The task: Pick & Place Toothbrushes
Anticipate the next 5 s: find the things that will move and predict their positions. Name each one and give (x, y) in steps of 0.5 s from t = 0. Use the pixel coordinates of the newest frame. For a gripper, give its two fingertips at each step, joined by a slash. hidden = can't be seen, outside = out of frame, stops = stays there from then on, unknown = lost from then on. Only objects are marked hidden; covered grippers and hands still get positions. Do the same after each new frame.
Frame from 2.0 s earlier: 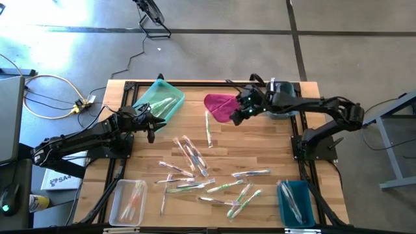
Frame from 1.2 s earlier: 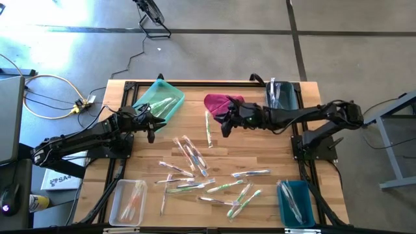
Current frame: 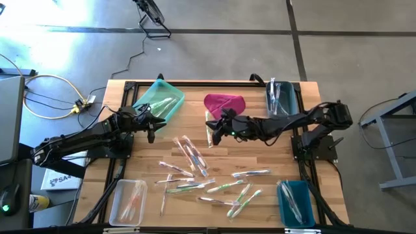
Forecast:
wrapped green toothbrush: (209, 129) (209, 129) (209, 129) (209, 129) (209, 129) (208, 129) (208, 130) (207, 130) (216, 124) (229, 121) (238, 123)
robot's right gripper: (206, 124)/(206, 124) (210, 121)/(210, 121) (207, 125)/(207, 125) (208, 133)/(210, 132) (207, 135)/(212, 132) (208, 136)/(212, 133) (211, 135)/(211, 134) (211, 134)/(212, 134) (215, 126)/(216, 125) (233, 123)/(234, 123) (242, 125)/(243, 125)

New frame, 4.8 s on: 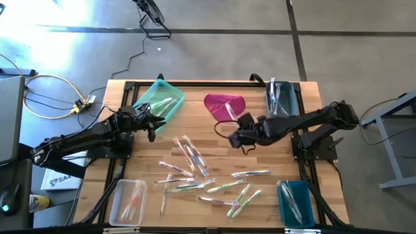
wrapped green toothbrush: (237, 124) (238, 122) (220, 115) (211, 107) (203, 112) (200, 112) (200, 115) (200, 118) stops
robot's left gripper: (165, 119)/(166, 122) (165, 119)/(166, 122) (165, 119)/(166, 122) (164, 115)/(166, 118) (164, 115)/(166, 118) (165, 114)/(166, 117) (165, 112)/(167, 115) (167, 116)/(168, 119) (170, 117)/(170, 121) (171, 117)/(171, 120) (175, 119)/(175, 122)
robot's right gripper: (241, 127)/(241, 127) (240, 126)/(240, 126) (222, 120)/(223, 120) (214, 112)/(214, 112) (207, 117)/(207, 116) (205, 117)/(205, 117) (205, 118)/(205, 117) (204, 122)/(204, 121) stops

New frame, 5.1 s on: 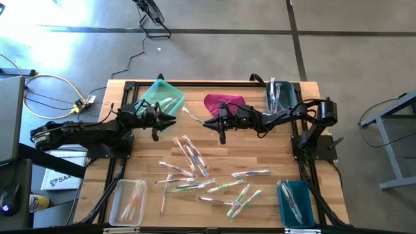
robot's left gripper: (177, 119)/(176, 122) (183, 126)/(182, 130) (185, 114)/(185, 124) (185, 118)/(184, 128) (185, 118)/(184, 128) (189, 116)/(188, 126) (196, 116)/(195, 126) (196, 118)/(195, 125) stops

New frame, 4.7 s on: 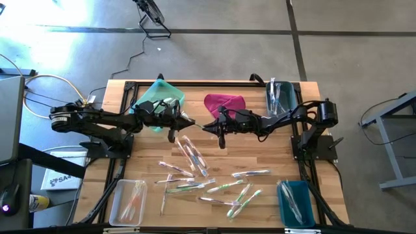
wrapped green toothbrush: (198, 125) (195, 122) (193, 118) (177, 104) (161, 96) (154, 99) (154, 98) (152, 95) (153, 98) (153, 101) (153, 101)
robot's left gripper: (195, 121)/(195, 122) (195, 120)/(195, 121) (194, 119)/(194, 120) (184, 105)/(184, 106) (170, 97)/(171, 97) (157, 101)/(157, 101) (156, 98)/(157, 99) (155, 93)/(156, 94) stops
robot's right gripper: (203, 130)/(203, 129) (203, 133)/(203, 128) (211, 138)/(211, 129) (213, 136)/(213, 128) stops

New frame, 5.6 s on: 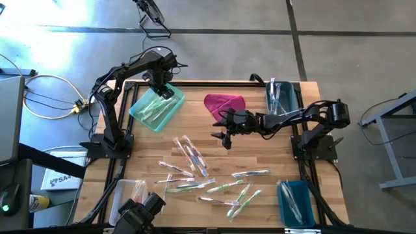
robot's left gripper: (156, 93)/(160, 97) (156, 94)/(159, 97) (158, 91)/(161, 95) (167, 105)/(169, 110) (167, 120)/(167, 126) (171, 130)/(171, 136) (172, 140)/(171, 146) (171, 143)/(170, 149) (172, 142)/(171, 148) stops
robot's right gripper: (211, 135)/(213, 126) (211, 135)/(213, 126) (211, 135)/(213, 126) (211, 135)/(213, 126) (211, 134)/(212, 125) (209, 133)/(211, 124) (207, 136)/(209, 128) (207, 141)/(209, 132) (207, 142)/(209, 134) (206, 152)/(209, 144) (206, 161)/(207, 157)

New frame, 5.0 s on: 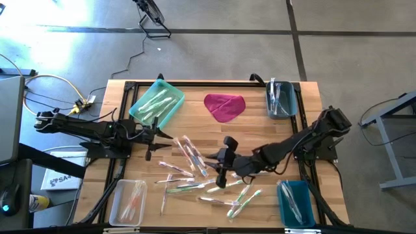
robot's right gripper: (206, 161)/(207, 157) (202, 175)/(202, 174) (204, 187)/(204, 187) (206, 200)/(206, 200) (207, 203)/(207, 203) (206, 203)/(207, 199) stops

